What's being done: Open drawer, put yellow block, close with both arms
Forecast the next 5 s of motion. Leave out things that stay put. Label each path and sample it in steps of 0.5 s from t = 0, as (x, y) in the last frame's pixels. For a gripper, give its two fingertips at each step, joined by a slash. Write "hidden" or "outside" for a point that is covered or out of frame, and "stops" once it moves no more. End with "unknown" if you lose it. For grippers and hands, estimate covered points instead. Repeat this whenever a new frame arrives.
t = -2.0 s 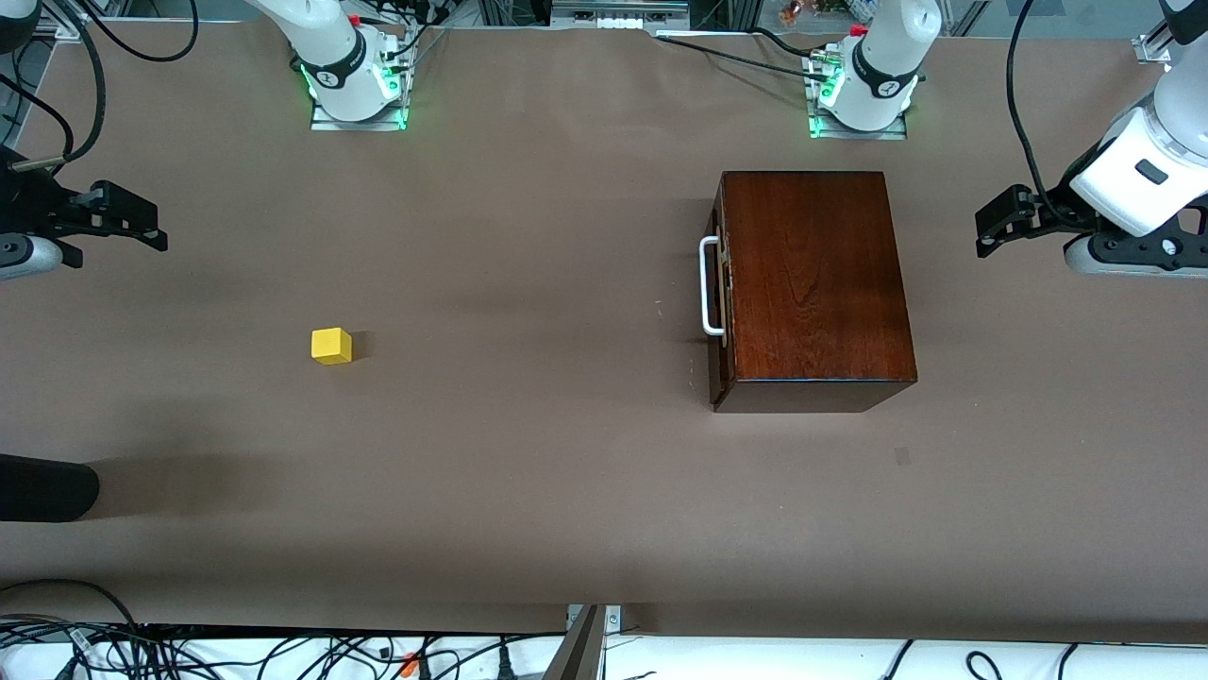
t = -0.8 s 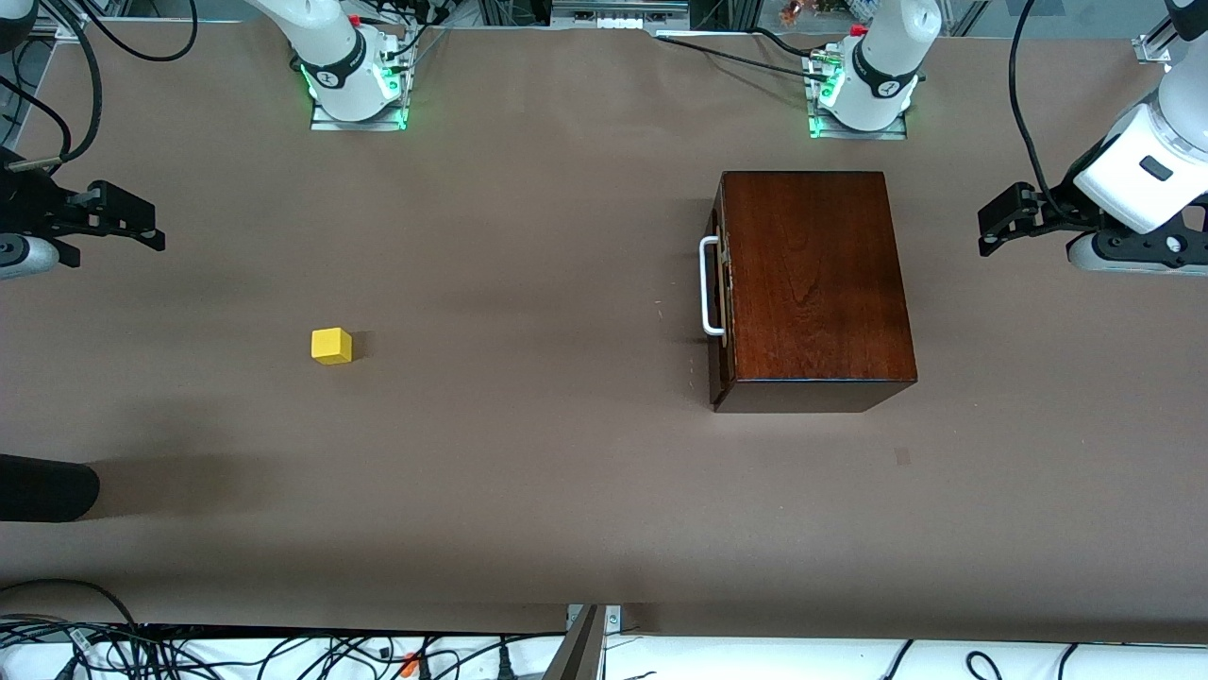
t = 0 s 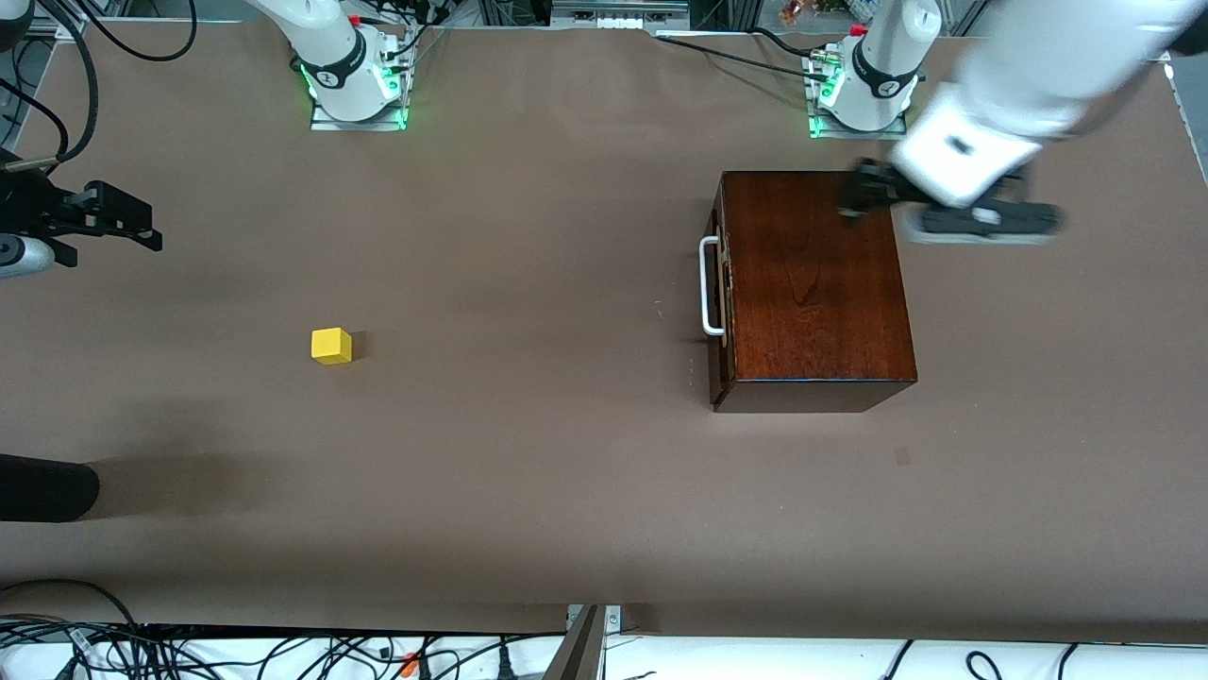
wooden drawer with white handle: (797, 287) (797, 287) (797, 287) (797, 287) (797, 287) (797, 287) (797, 287) (786, 287) (777, 287) (767, 287) (758, 287)
robot's left gripper: (853, 222)/(929, 223) (689, 194)/(759, 190) (644, 215)/(707, 210) (643, 254)/(700, 248) (654, 271)/(707, 266) (656, 282)/(707, 277) (655, 285)/(706, 280) (644, 282)/(695, 276) (635, 281)/(686, 275) (623, 280)/(673, 275) (614, 280)/(664, 275)

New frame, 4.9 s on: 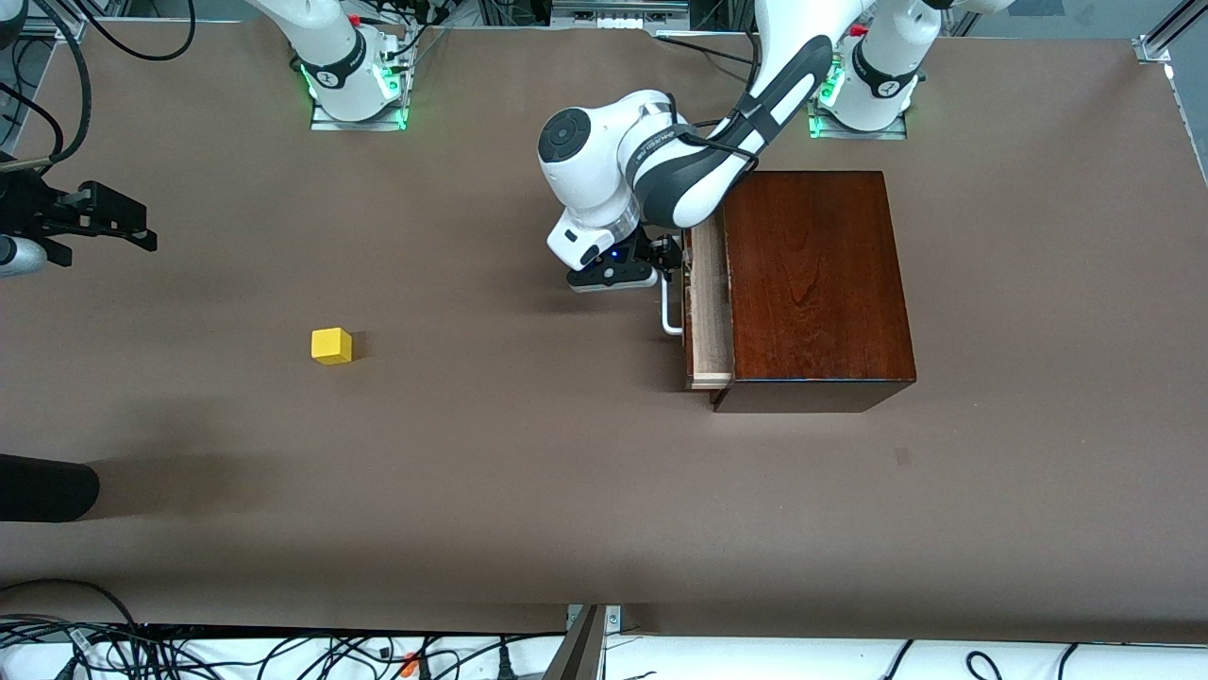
wooden drawer with white handle: (759, 287) (749, 287) (738, 287) (716, 287) (703, 287) stops
robot's left gripper: (615, 280)/(665, 275) (606, 279)/(657, 275) (594, 277)/(644, 274) (570, 275)/(622, 270) (557, 274)/(609, 269) (568, 266)/(625, 260) (705, 240)/(777, 233) (832, 246)/(905, 241) (976, 230)/(1053, 233) (990, 227)/(1068, 234) (990, 226)/(1068, 236)
robot's right gripper: (72, 257)/(151, 244) (72, 257)/(151, 244) (70, 257)/(149, 244) (67, 257)/(145, 244) (66, 257)/(144, 245) (64, 260)/(142, 248) (79, 275)/(153, 266) (105, 303)/(175, 294) (189, 344)/(251, 331) (264, 355)/(316, 346) (293, 348)/(342, 338)

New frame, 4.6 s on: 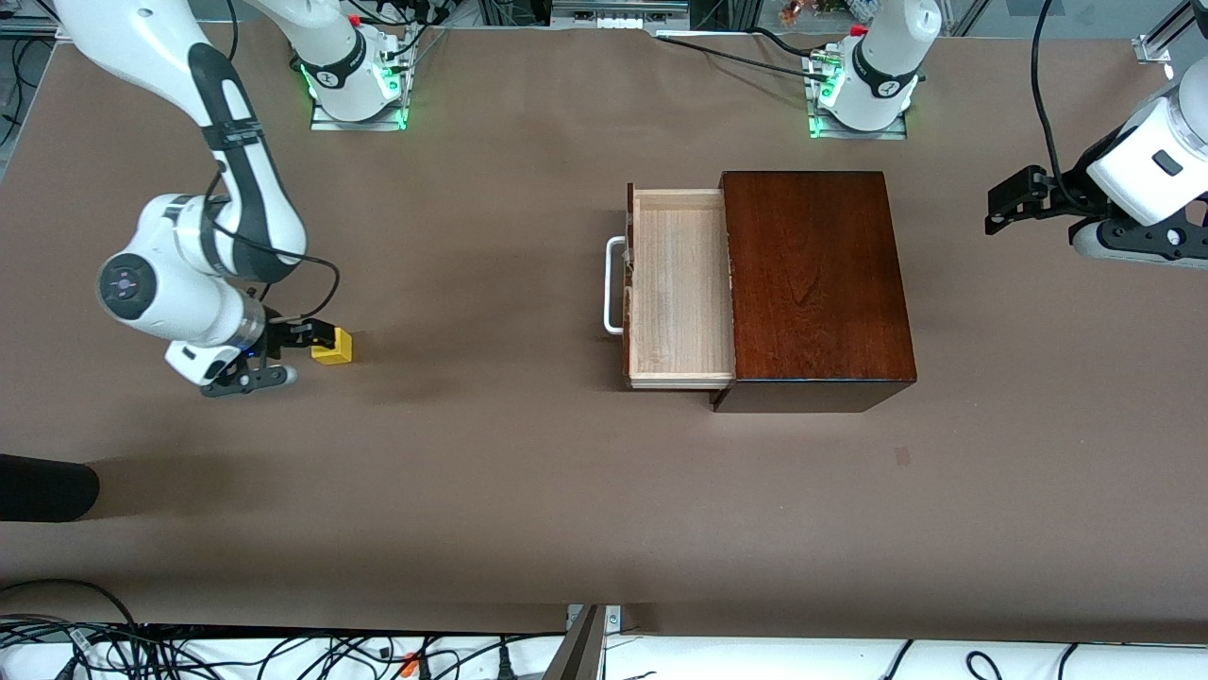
yellow block: (330, 346) (330, 346) (330, 347) (327, 354) (328, 359) (382, 328) (510, 286) (611, 271) (654, 266) (660, 266) (659, 278)
robot's right gripper: (278, 353)/(328, 344) (297, 345)/(345, 336) (306, 345)/(346, 337) (309, 356)/(337, 349) (302, 362)/(333, 351) (352, 333)/(384, 313) (494, 291)/(519, 264) (599, 279)/(617, 250) (643, 278)/(652, 248) (654, 278)/(658, 250) (654, 291)/(655, 263)

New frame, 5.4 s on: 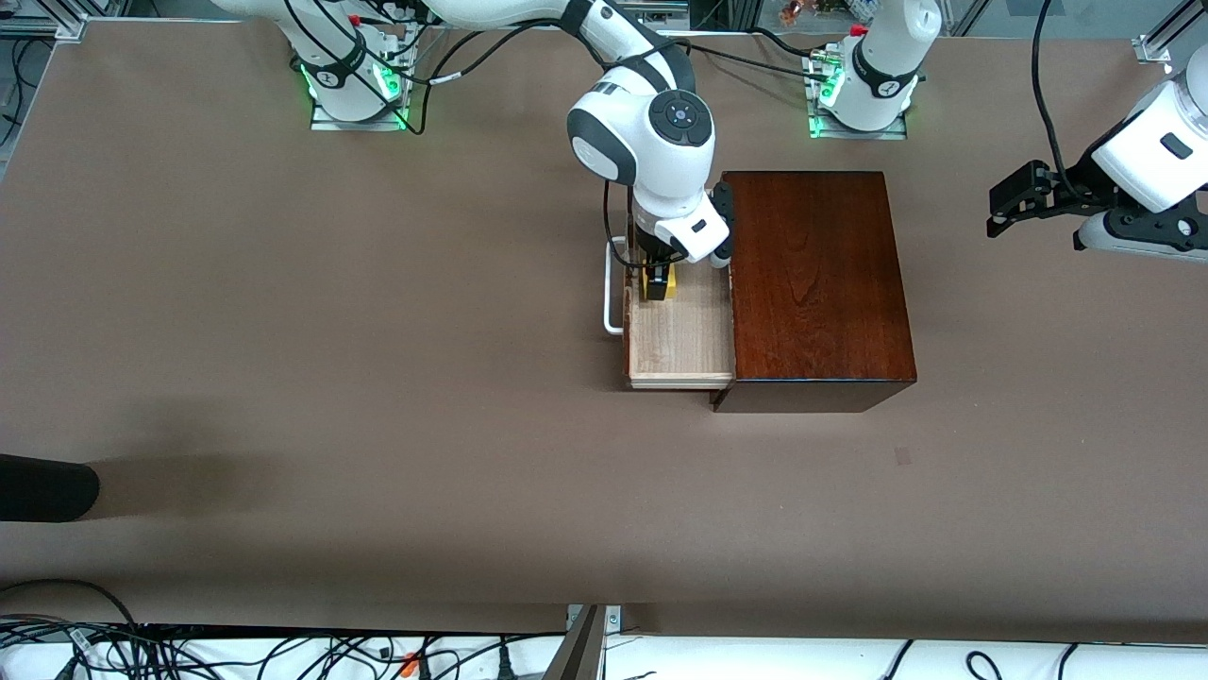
yellow block: (659, 278) (659, 278) (659, 278) (659, 278) (659, 278) (659, 278) (659, 278) (659, 278) (661, 278) (672, 278) (697, 280)
wooden drawer with white handle: (702, 287) (702, 287) (702, 287) (702, 287) (702, 287) (702, 287) (702, 287) (702, 287) (704, 287) (716, 288) (746, 289)
robot's left gripper: (992, 230)/(1072, 241) (991, 230)/(1072, 241) (980, 228)/(1060, 241) (853, 201)/(928, 230) (670, 176)/(723, 222) (599, 184)/(622, 238) (596, 232)/(595, 280) (602, 245)/(598, 292) (621, 251)/(620, 300) (636, 253)/(637, 302) (665, 257)/(671, 307)
robot's right gripper: (654, 296)/(656, 255) (649, 300)/(656, 249) (514, 325)/(548, 264) (293, 301)/(354, 242) (177, 267)/(251, 223) (116, 238)/(187, 208) (149, 218)/(219, 199) (141, 218)/(216, 199) (128, 223)/(203, 208) stops

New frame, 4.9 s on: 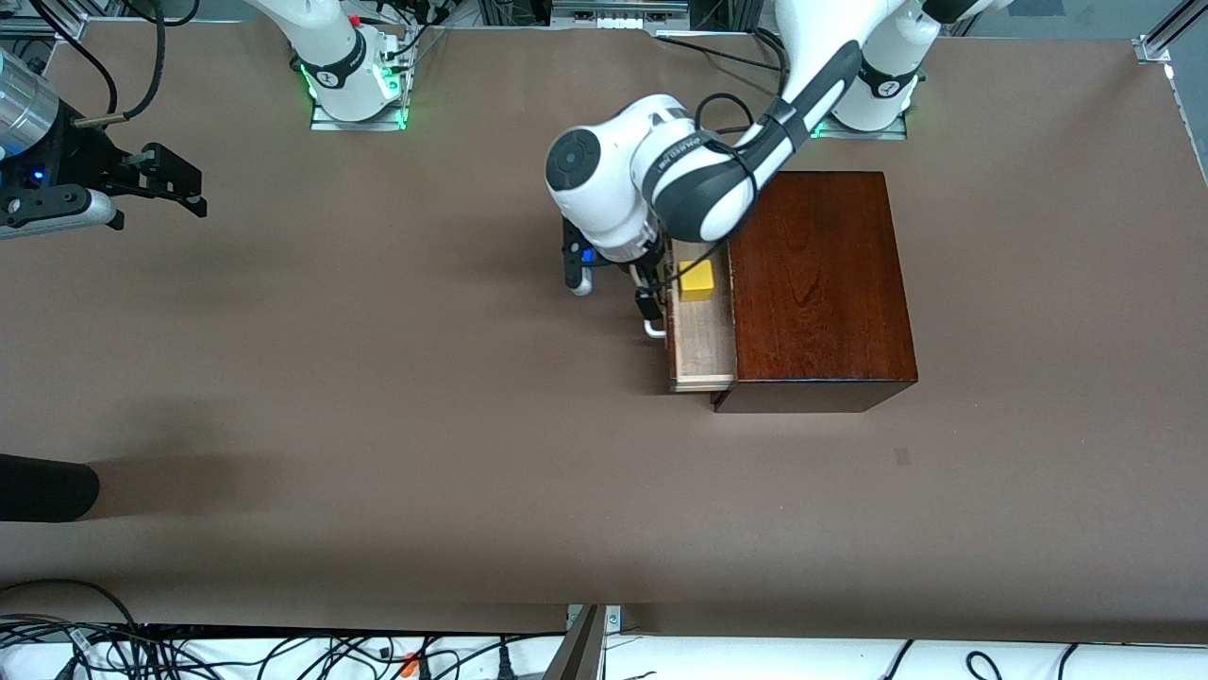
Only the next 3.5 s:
wooden drawer with white handle: (742, 289) (780, 288) (797, 287) stops
robot's left gripper: (659, 256)/(664, 306) (700, 266)/(708, 317) (716, 272)/(726, 324) (642, 249)/(668, 294) (654, 216)/(715, 244) (812, 251)/(893, 259) (927, 269)/(1006, 265) (995, 256)/(1077, 259)

